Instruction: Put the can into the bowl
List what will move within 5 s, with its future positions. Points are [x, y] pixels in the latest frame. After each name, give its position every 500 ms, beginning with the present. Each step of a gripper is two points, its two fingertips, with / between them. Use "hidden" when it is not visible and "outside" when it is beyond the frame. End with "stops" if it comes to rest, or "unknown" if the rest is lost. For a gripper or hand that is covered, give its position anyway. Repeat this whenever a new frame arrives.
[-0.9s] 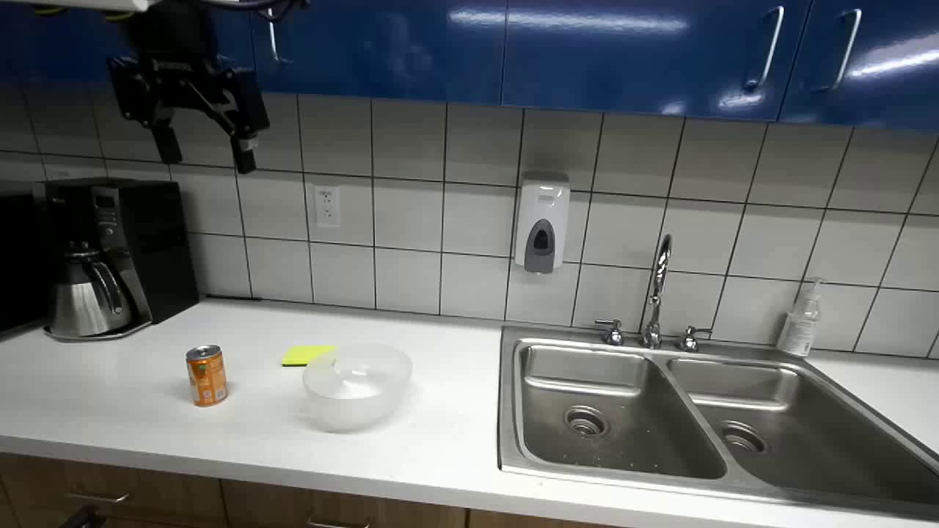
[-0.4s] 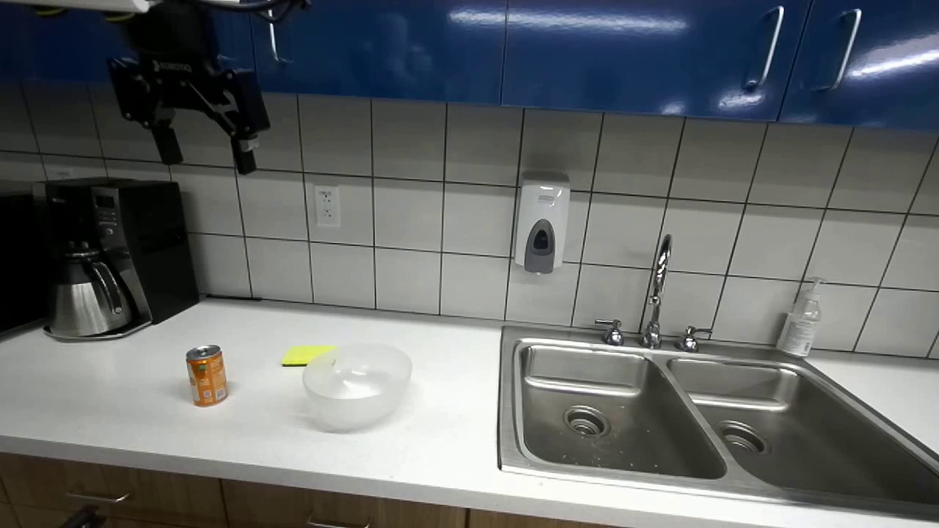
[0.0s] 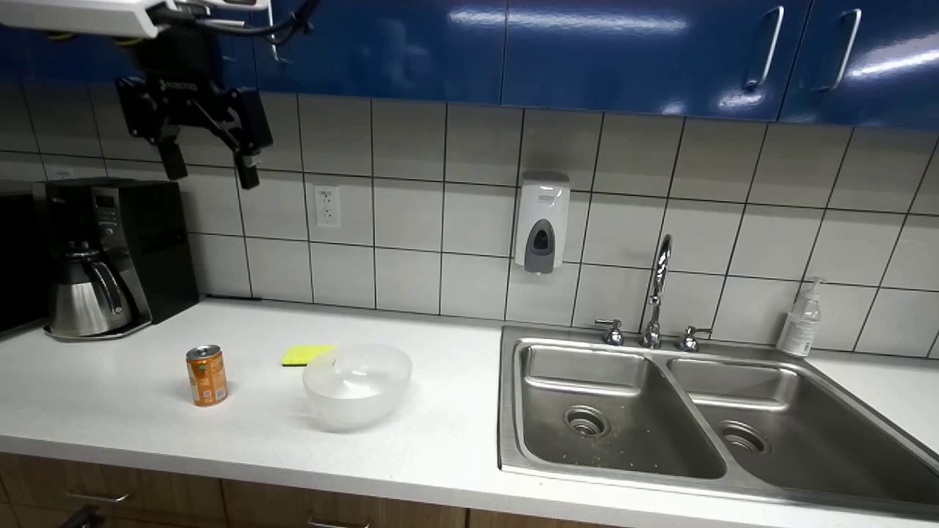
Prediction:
gripper: [253, 185]/[183, 178] [263, 245]/[201, 240] [266, 283]/[208, 279] [258, 298]/[206, 293] [241, 308]/[195, 304] [220, 331]/[176, 327] [218, 347]/[176, 343] [218, 353]/[177, 350] [224, 363]/[183, 361] [230, 366]/[191, 364] [225, 369]/[194, 367]

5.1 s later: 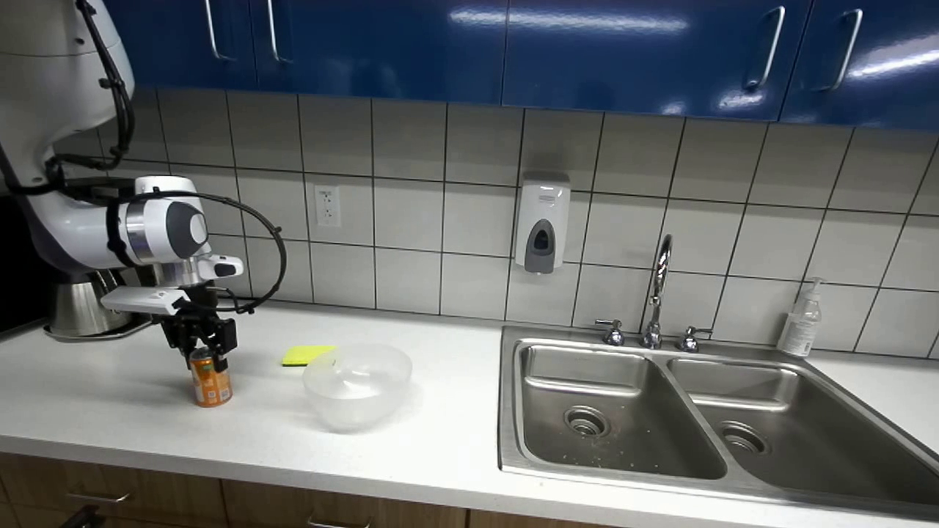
orange soda can: [210, 377] [208, 363] [227, 331] [249, 301] [305, 305] [341, 326] [354, 350] [356, 372] stops
gripper: [222, 369]/[196, 368] [221, 357]/[195, 354] [228, 314]/[201, 308] [261, 292]/[233, 287] [320, 295]/[293, 289] [356, 320]/[330, 314] [370, 343]/[347, 337] [366, 370]/[344, 365] [373, 364]/[340, 358] [361, 329]/[327, 321] [318, 333]/[276, 325]

